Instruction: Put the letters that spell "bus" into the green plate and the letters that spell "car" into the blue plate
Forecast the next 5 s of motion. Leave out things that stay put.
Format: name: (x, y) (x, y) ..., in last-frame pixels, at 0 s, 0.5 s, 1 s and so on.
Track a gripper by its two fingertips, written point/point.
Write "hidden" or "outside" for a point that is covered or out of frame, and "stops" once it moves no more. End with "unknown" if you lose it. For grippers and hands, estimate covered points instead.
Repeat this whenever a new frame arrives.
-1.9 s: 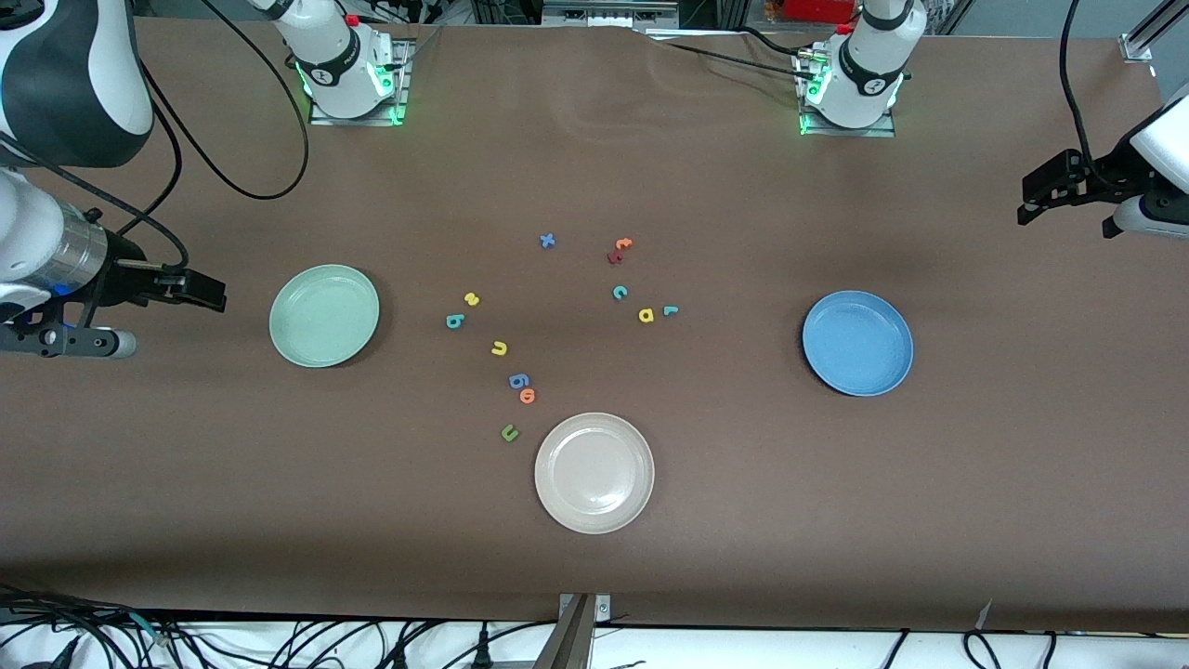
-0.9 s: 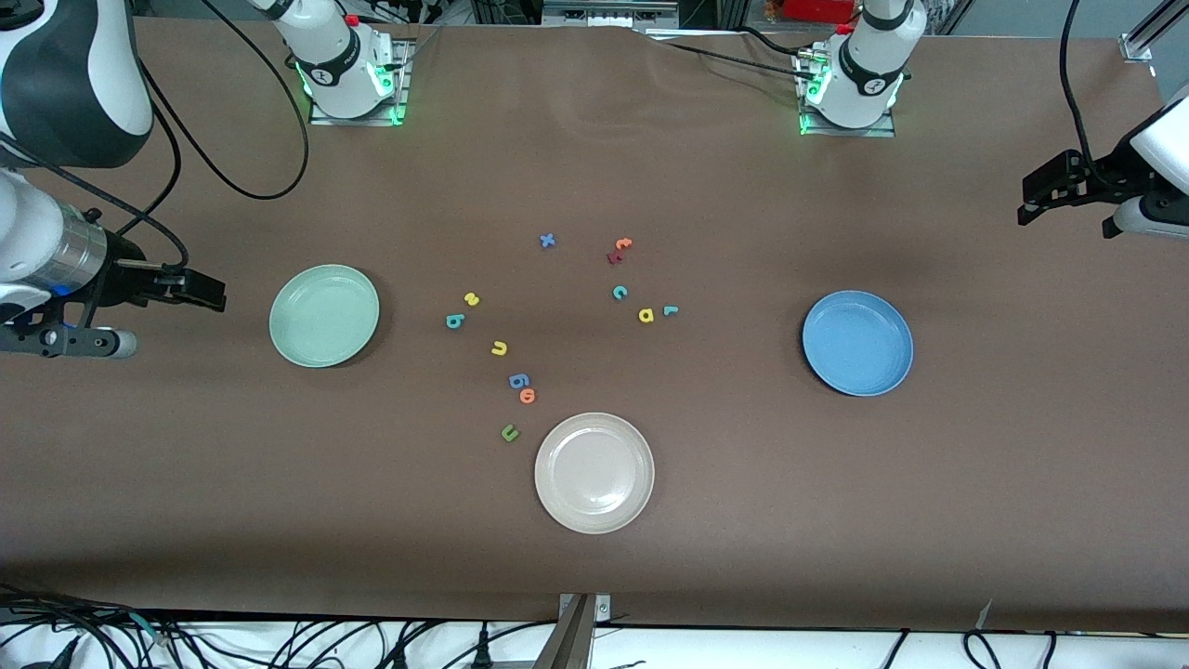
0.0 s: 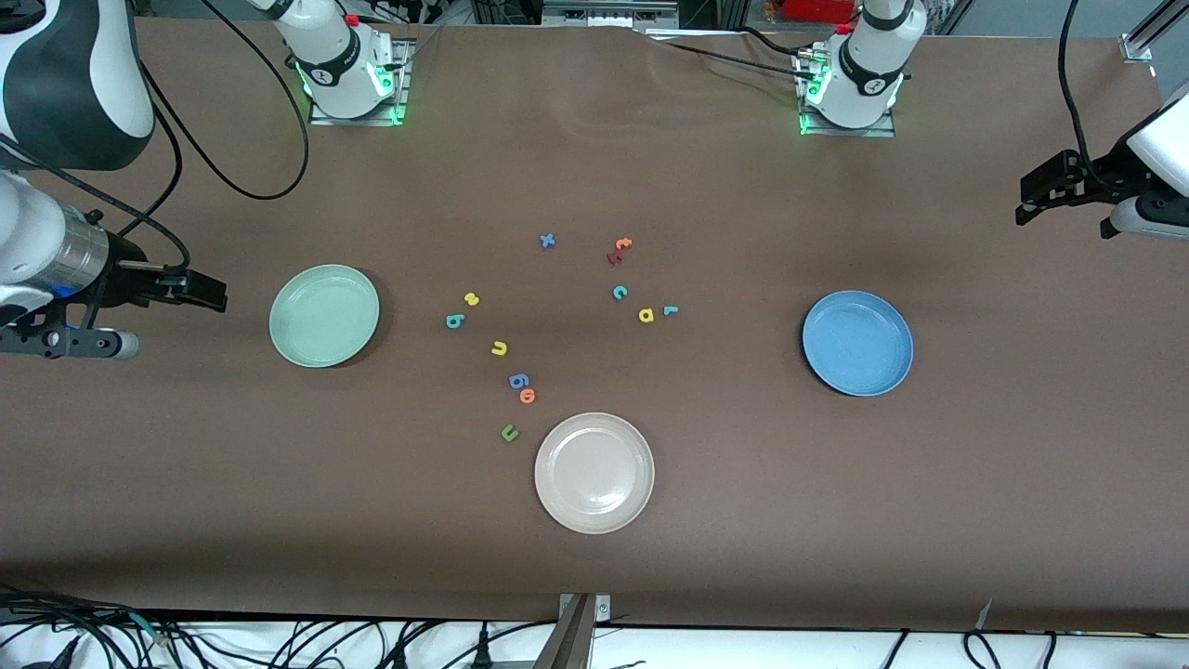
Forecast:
robot's left gripper: (1020, 218)/(1098, 231) (1019, 218)/(1097, 231) (1019, 218)/(1097, 231) (1019, 218)/(1097, 231) (1019, 218)/(1097, 231) (1018, 218)/(1097, 231) (1018, 218)/(1097, 231) (1017, 218)/(1095, 231) (1017, 218)/(1095, 231) (1006, 218)/(1082, 234) (991, 228)/(1064, 247)
robot's right gripper: (152, 301)/(222, 306) (153, 302)/(223, 306) (154, 302)/(223, 306) (154, 302)/(223, 306) (154, 302)/(223, 306) (154, 302)/(223, 306) (155, 302)/(224, 306) (155, 303)/(225, 305) (163, 299)/(232, 300) (215, 300)/(283, 297) (263, 307)/(328, 308)

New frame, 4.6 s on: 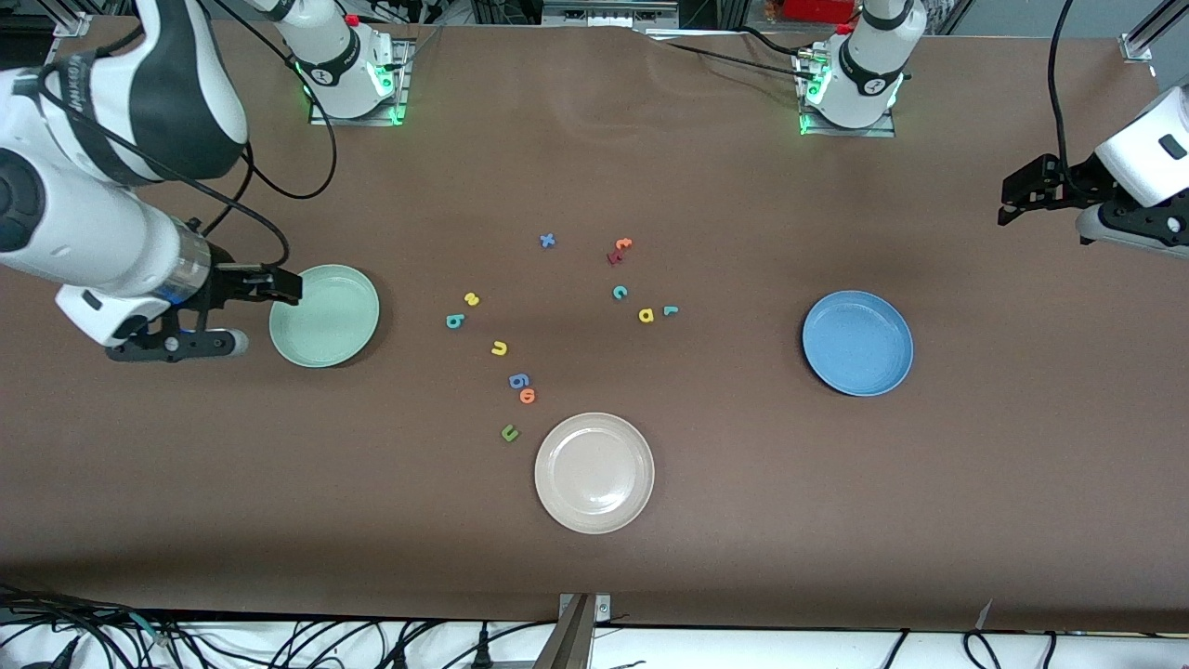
robot's left gripper: (1002, 219)/(1078, 237) (989, 230)/(1062, 249) (970, 246)/(1038, 263) (854, 266)/(912, 284) (782, 296)/(839, 306) (699, 308)/(749, 307) (663, 312)/(708, 307) (660, 312)/(704, 307) (657, 307)/(701, 303) (660, 307)/(697, 302) (659, 305)/(691, 301)
robot's right gripper: (225, 302)/(293, 299) (271, 305)/(335, 308) (333, 302)/(387, 314) (387, 306)/(435, 319) (407, 313)/(452, 324) (424, 313)/(468, 321) (433, 316)/(471, 322) (445, 317)/(470, 321) (450, 318)/(466, 320) (437, 320)/(454, 323) (350, 311)/(368, 315)

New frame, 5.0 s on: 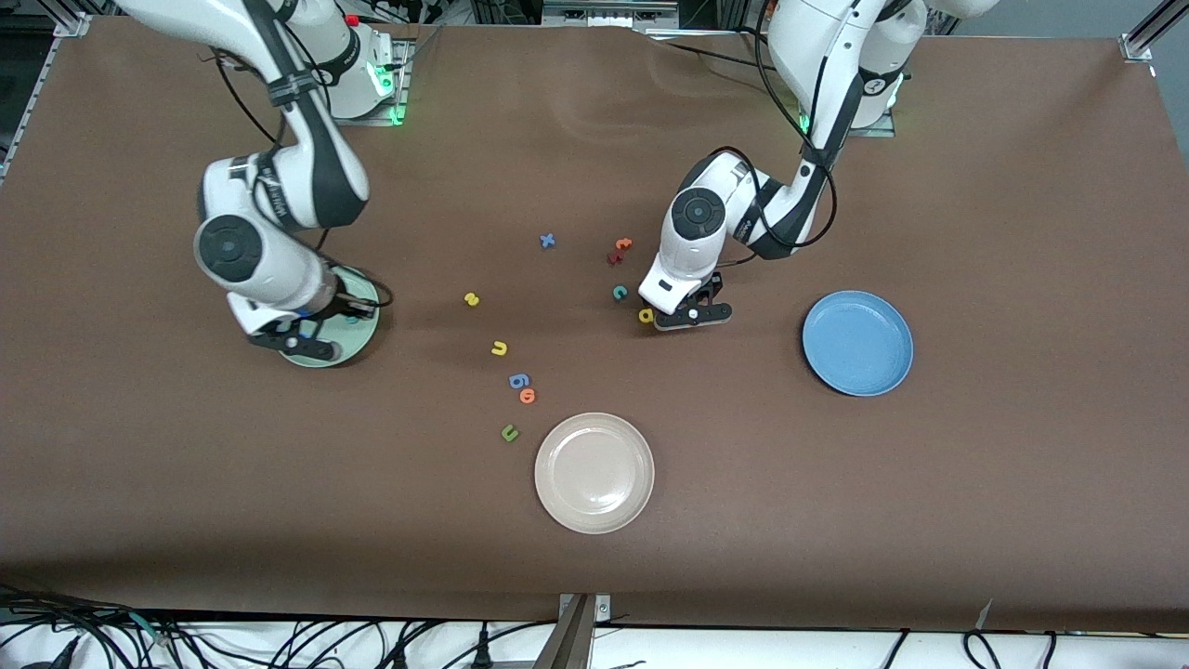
robot's left gripper: (659, 305)/(691, 301) (658, 307)/(686, 303) (660, 308)/(681, 305) (662, 308)/(677, 306) (663, 308)/(677, 305) (690, 312)/(706, 310) (764, 324)/(780, 326) (829, 335)/(844, 341) (846, 340)/(862, 347) (829, 333)/(874, 354) (751, 330)/(800, 342)
robot's right gripper: (345, 311)/(363, 315) (295, 310)/(312, 313) (282, 314)/(300, 316) (270, 314)/(315, 318) (329, 296)/(376, 305) (401, 288)/(447, 294) (438, 291)/(482, 295) (456, 293)/(495, 295) (461, 295)/(490, 296) (470, 297)/(484, 297) (458, 299)/(472, 299)

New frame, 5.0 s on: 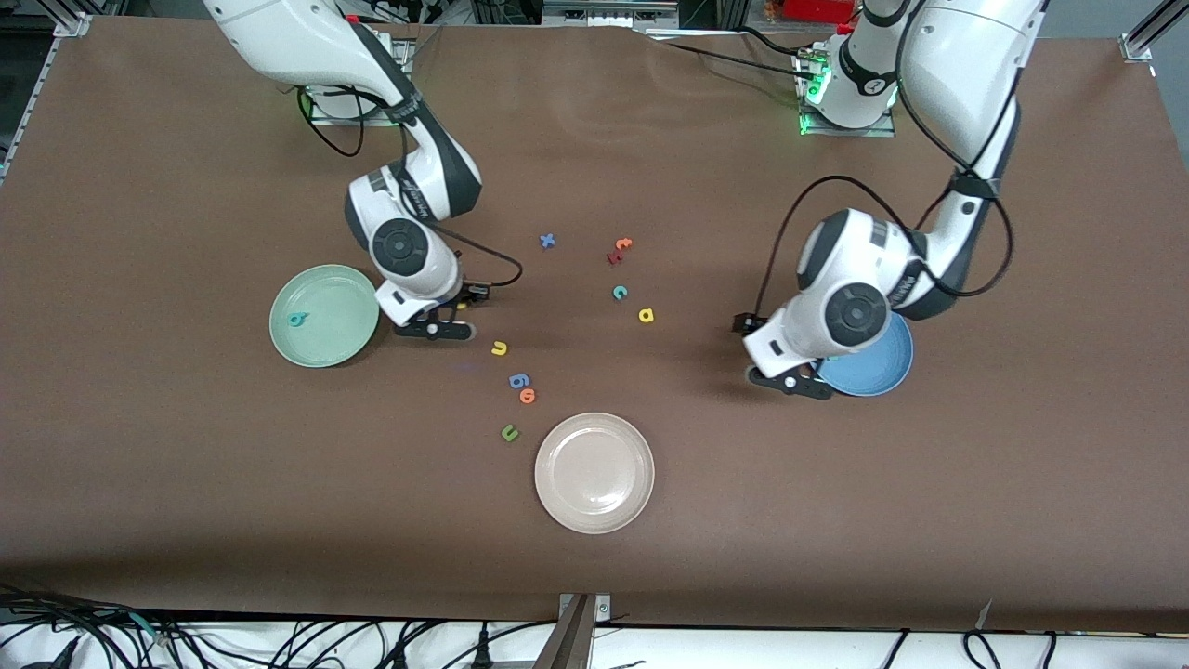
yellow letter s: (461, 303) hidden hidden hidden hidden (321, 303) stops
robot's left gripper: (746, 330)/(796, 342) (657, 316)/(706, 317) (642, 318)/(689, 312) (636, 315)/(680, 306) (633, 319)/(673, 308) (634, 317)/(665, 306) (630, 321)/(658, 311) (633, 320)/(654, 312) (634, 320)/(650, 313) (635, 319)/(648, 314) (648, 325)/(662, 319)
robot's right gripper: (455, 299)/(470, 300) (372, 301)/(387, 304) (321, 299)/(336, 300) (313, 300)/(331, 301) (304, 308)/(353, 311) (381, 312)/(428, 327) (458, 333)/(498, 356) (472, 337)/(511, 360) (488, 332)/(523, 351) (485, 339)/(518, 352) (488, 342)/(513, 352)

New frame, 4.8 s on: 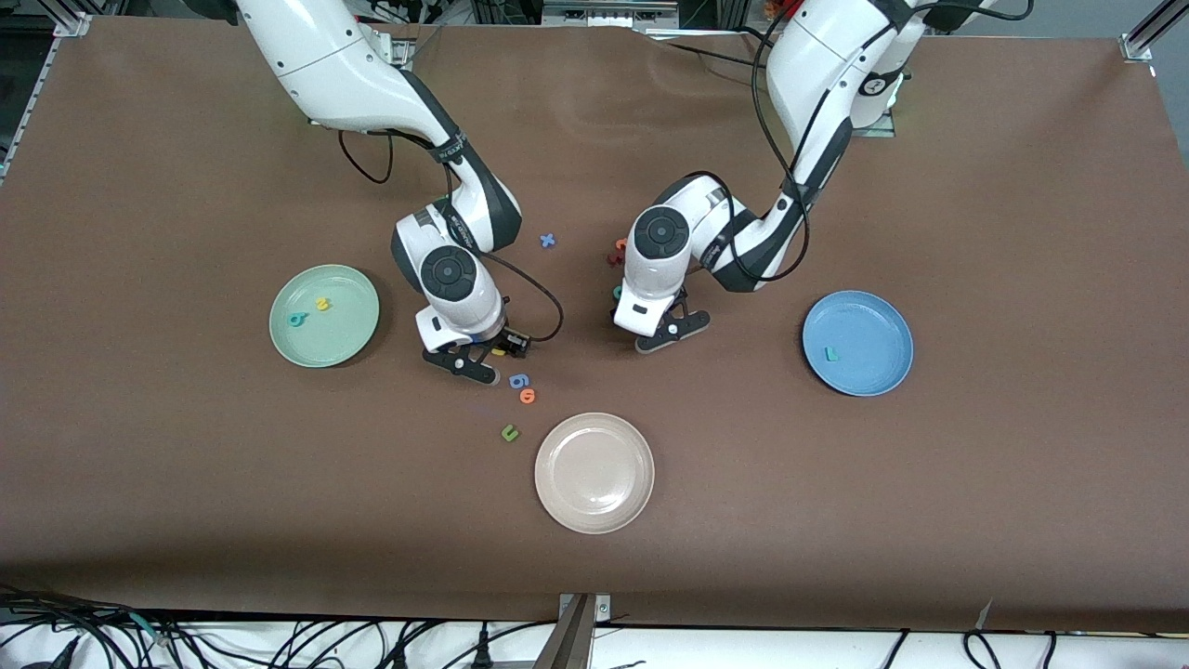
yellow letter u: (498, 347) (498, 347) hidden hidden hidden hidden hidden (353, 297) stops
robot's left gripper: (638, 322)/(651, 316) (685, 330)/(700, 326) (789, 339)/(805, 341) (840, 345)/(855, 349) (850, 339)/(870, 348) (808, 330)/(855, 346) (720, 316)/(769, 320) (650, 299)/(696, 291) (634, 295)/(677, 278) (616, 301)/(655, 278) (608, 306)/(645, 281)
robot's right gripper: (485, 340)/(516, 352) (494, 346)/(507, 350) (478, 344)/(491, 349) (389, 320)/(404, 324) (341, 291)/(356, 295) (346, 285)/(360, 288) (340, 288)/(357, 291) (314, 285)/(364, 294) (259, 286)/(320, 298) (217, 286)/(278, 301) (220, 284)/(283, 295)

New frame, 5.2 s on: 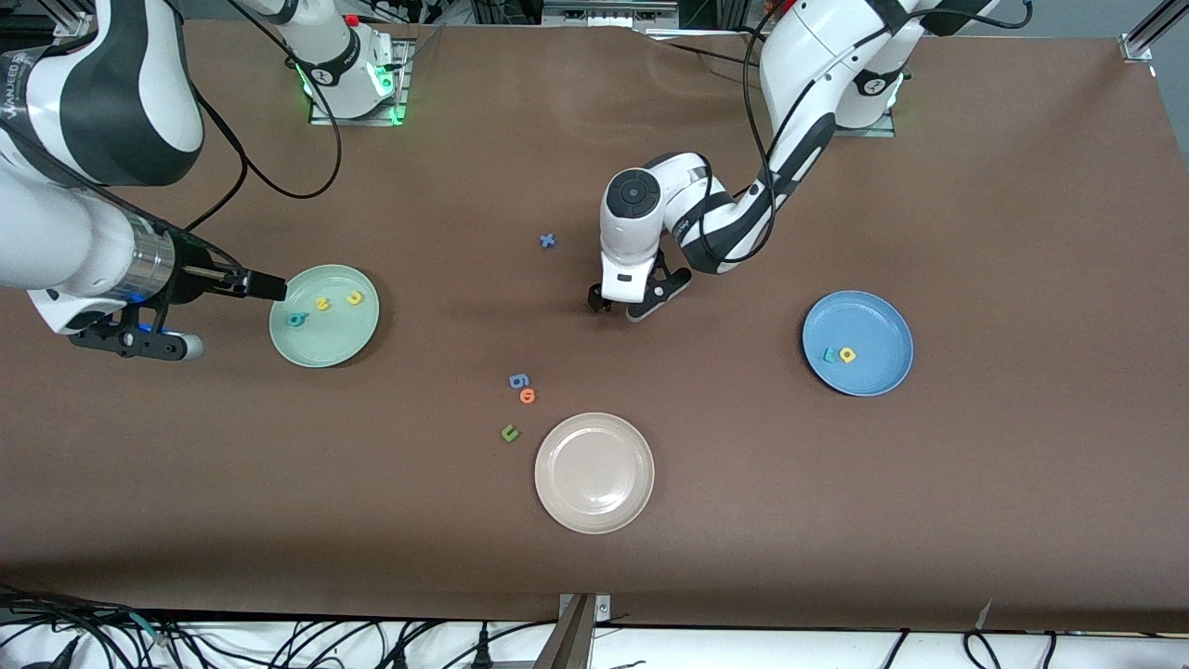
robot's left gripper: (605, 305)/(642, 279) (604, 302)/(636, 275) (608, 300)/(629, 281) (610, 299)/(623, 288) (611, 299)/(622, 289) (611, 298)/(621, 289) (612, 299)/(622, 290) (653, 318)/(665, 310) (730, 328)/(745, 323) (820, 347)/(836, 349) (853, 344)/(876, 353)
robot's right gripper: (219, 283)/(282, 293) (182, 290)/(249, 295) (185, 303)/(251, 306) (192, 295)/(258, 298) stops

